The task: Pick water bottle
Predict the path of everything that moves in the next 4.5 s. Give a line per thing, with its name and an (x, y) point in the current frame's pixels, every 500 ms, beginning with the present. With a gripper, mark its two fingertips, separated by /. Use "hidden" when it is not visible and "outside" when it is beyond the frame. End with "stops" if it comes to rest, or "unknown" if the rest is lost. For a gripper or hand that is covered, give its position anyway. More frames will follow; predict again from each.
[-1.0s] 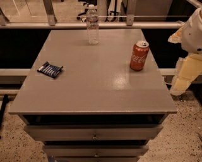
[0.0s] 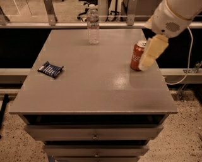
clear plastic water bottle: (92, 25) (92, 25) (92, 25) (92, 25) (92, 25) (92, 25) (92, 25) (90, 25) (91, 25) (97, 25)
robot gripper: (142, 68)/(146, 25) (131, 60)/(138, 21) (119, 53)/(130, 17) (101, 40)/(114, 13) (88, 30)/(100, 14) (81, 27)/(92, 15) (76, 28)/(87, 17) (79, 27)/(86, 19) (83, 27)/(87, 19) (88, 25)/(92, 18)

